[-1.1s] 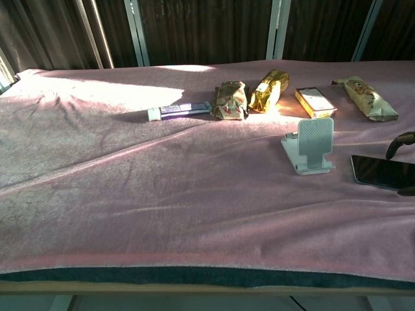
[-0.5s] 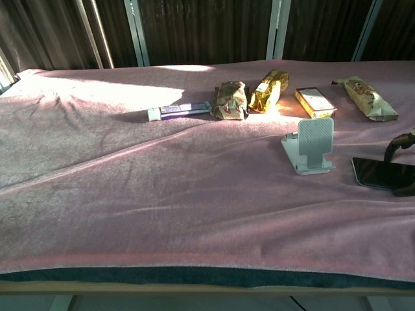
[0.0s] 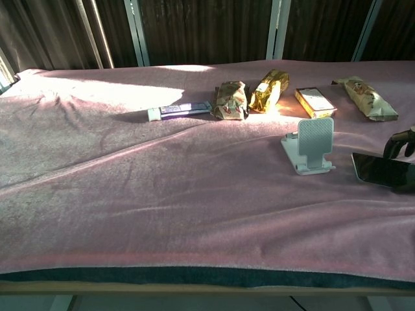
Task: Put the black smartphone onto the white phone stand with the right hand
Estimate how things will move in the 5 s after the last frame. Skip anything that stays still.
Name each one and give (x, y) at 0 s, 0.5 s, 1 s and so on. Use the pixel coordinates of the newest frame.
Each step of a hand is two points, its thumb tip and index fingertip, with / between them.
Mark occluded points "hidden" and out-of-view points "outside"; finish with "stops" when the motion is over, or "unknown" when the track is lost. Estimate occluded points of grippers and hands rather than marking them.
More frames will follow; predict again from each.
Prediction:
black smartphone: (391, 172) (386, 166) (380, 148) (362, 105) (320, 78) (333, 93) (329, 114) (324, 123) (321, 123) stops
right robot hand: (392, 189)/(385, 159) (383, 184)/(377, 151) (377, 167)/(369, 128) (371, 125)/(346, 77) (340, 86)/(292, 54) (350, 100)/(301, 74) (346, 119)/(296, 98) (341, 126)/(291, 106) (338, 126)/(286, 106) (338, 127)/(280, 108) (341, 129)/(271, 112)

